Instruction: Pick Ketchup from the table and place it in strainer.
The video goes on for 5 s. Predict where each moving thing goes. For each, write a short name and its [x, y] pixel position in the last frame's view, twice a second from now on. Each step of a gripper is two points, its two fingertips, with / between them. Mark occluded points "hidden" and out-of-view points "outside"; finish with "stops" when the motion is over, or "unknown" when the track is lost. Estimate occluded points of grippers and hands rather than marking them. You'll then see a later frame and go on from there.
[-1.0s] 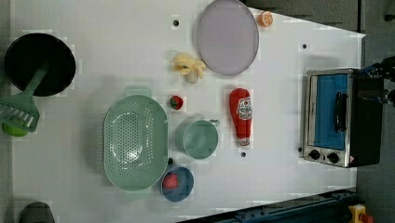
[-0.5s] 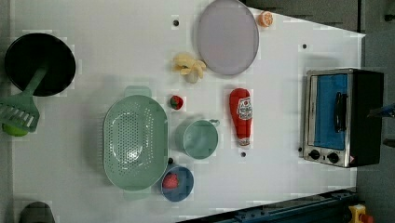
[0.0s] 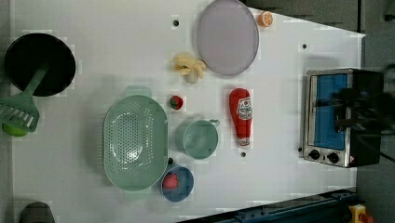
red plush ketchup bottle: [241, 115] [241, 115] [241, 115] [244, 115] [255, 115] [266, 115] [239, 125] [206, 136] [174, 147] [153, 145] [135, 141]
robot gripper: [314, 104]/[336, 123] [262, 112]/[281, 113] [248, 112]/[263, 113] [240, 113]/[253, 114] [246, 117]/[260, 117] [252, 121]/[268, 121] [222, 131]/[240, 131] [187, 142]/[207, 141] [152, 152]/[174, 152] [155, 148]/[178, 148] [170, 139]/[194, 140]

